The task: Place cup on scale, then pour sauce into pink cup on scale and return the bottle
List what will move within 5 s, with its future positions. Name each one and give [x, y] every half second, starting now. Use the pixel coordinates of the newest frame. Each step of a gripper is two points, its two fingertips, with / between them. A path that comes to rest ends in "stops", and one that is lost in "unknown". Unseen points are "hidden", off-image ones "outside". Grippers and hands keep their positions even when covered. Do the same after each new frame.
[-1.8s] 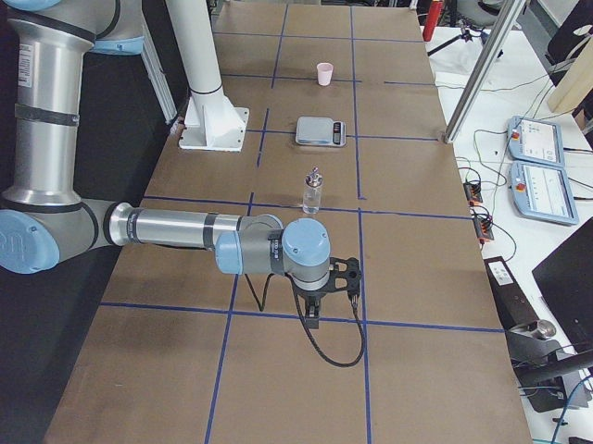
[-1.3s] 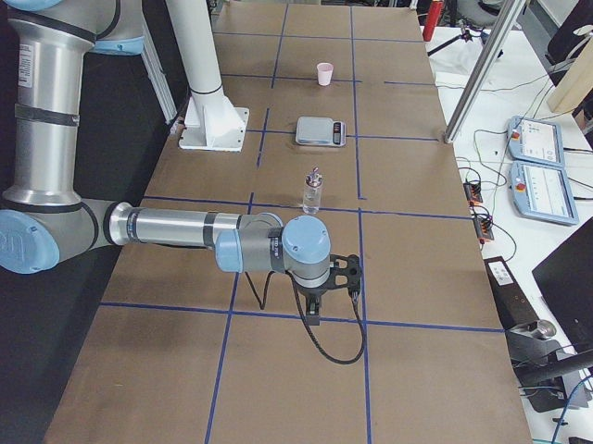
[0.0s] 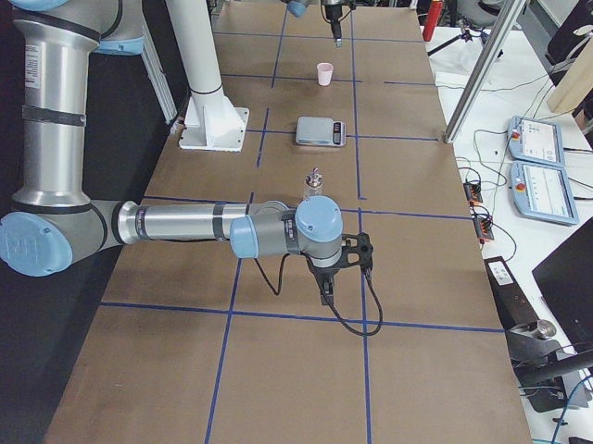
pink cup: [324, 74] [324, 74] [324, 74] [325, 71] [327, 67] [332, 70] [328, 88] [321, 109] [317, 116] stops
robot's left gripper: [336, 42]/[339, 47] [325, 57]/[328, 63] [322, 61]/[325, 67] [322, 65]/[324, 69] [325, 63]/[325, 63] [334, 58]/[334, 58] [323, 85]/[323, 85] [319, 102]/[320, 102] [313, 109]/[313, 110] [312, 111]/[313, 113] [308, 100]/[314, 109]
robot's right gripper: [325, 265]/[328, 297] [326, 263]/[328, 296] [326, 261]/[329, 294] [326, 261]/[328, 294] [326, 261]/[329, 293] [326, 258]/[328, 291] [325, 256]/[328, 289] [326, 256]/[328, 288] [326, 255]/[328, 288] [326, 254]/[329, 286] [329, 230]/[330, 262]

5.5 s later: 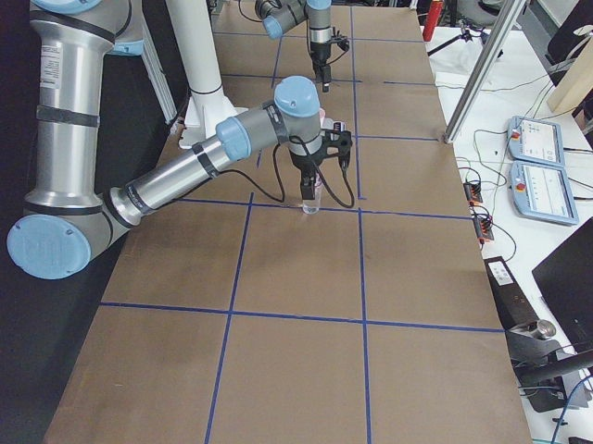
robot's left gripper: [320, 83]/[326, 92] [341, 55]/[346, 62] [359, 16]/[361, 27] outside/[364, 3] outside stops
robot's right gripper: [313, 169]/[311, 197] [300, 142]/[296, 165] [293, 148]/[287, 168] [295, 164]/[287, 182] [299, 176]/[291, 194] [303, 178]/[296, 196] [306, 183]/[299, 199] [307, 186]/[300, 202] [310, 189]/[303, 205] [315, 189]/[308, 204] [318, 190]/[311, 205]

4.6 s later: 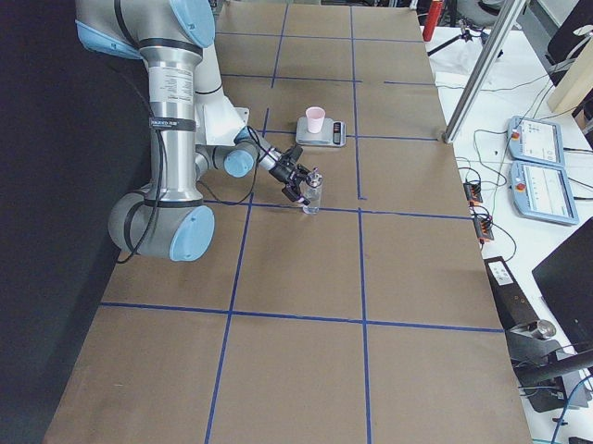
clear glass sauce bottle with metal spout: [312, 192] [315, 189] [318, 185] [326, 159] [335, 133] [335, 124] stops
robot's right gripper: [316, 189]/[309, 204] [319, 191]/[312, 206] [325, 189]/[320, 199] [330, 163]/[328, 174] [339, 136]/[340, 144] [342, 123]/[347, 126] [336, 125]/[344, 123] [334, 128]/[342, 123] [335, 132]/[343, 124] [337, 129]/[344, 119] [338, 129]/[344, 116]

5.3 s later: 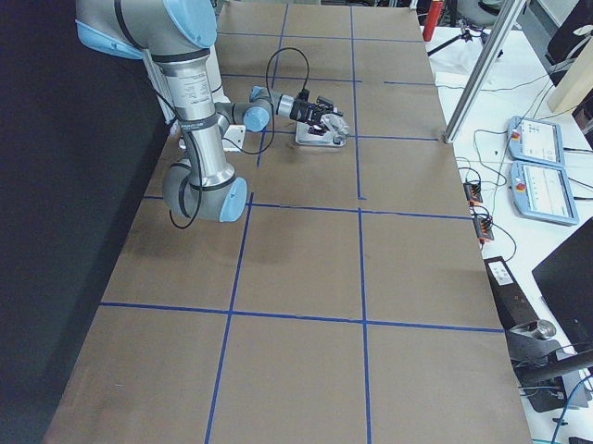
clear glass sauce bottle with metal spout: [334, 122] [333, 121] [333, 119] [333, 118] [331, 117] [330, 117] [329, 118] [328, 128] [327, 137] [326, 147] [325, 156]
robot's right gripper: [338, 131]/[343, 117] [339, 130]/[343, 114] [340, 127]/[343, 110] [340, 126]/[343, 110] [338, 131]/[342, 117] [335, 130]/[340, 120] [334, 123]/[340, 120] [342, 128]/[349, 130] [331, 138]/[339, 145] [322, 145]/[331, 154] [322, 155]/[333, 164]

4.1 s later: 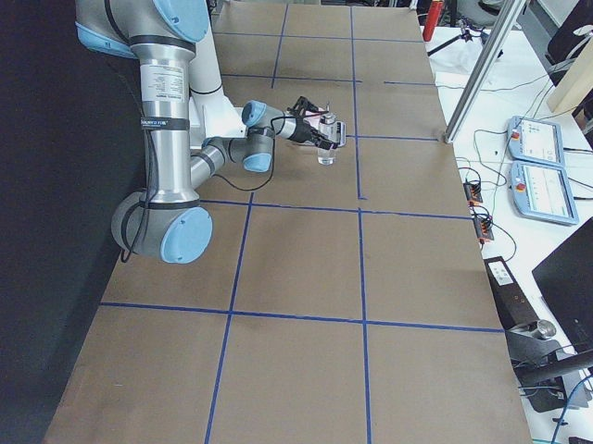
clear glass sauce bottle with metal spout: [327, 139] [326, 148] [324, 158] [324, 167] [325, 175] [327, 184] [327, 185] [327, 185] stops
robot's right gripper: [328, 139]/[337, 146] [322, 147]/[331, 157] [322, 156]/[332, 165] [324, 165]/[334, 175] [326, 172]/[336, 183] [327, 181]/[337, 192] [327, 182]/[337, 193] stops

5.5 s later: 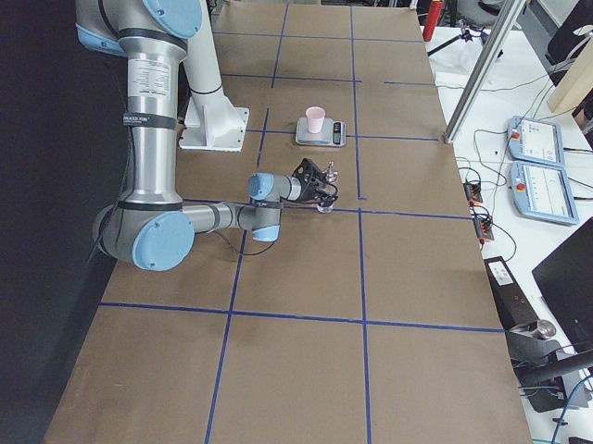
robot's right gripper: [327, 187]/[336, 198] [326, 187]/[336, 198] [326, 186]/[336, 198] [323, 186]/[336, 201] [321, 189]/[334, 205] [317, 188]/[329, 204] [307, 192]/[318, 210] [291, 193]/[304, 211] [287, 197]/[299, 216] [287, 207]/[297, 230] [299, 214]/[302, 239]

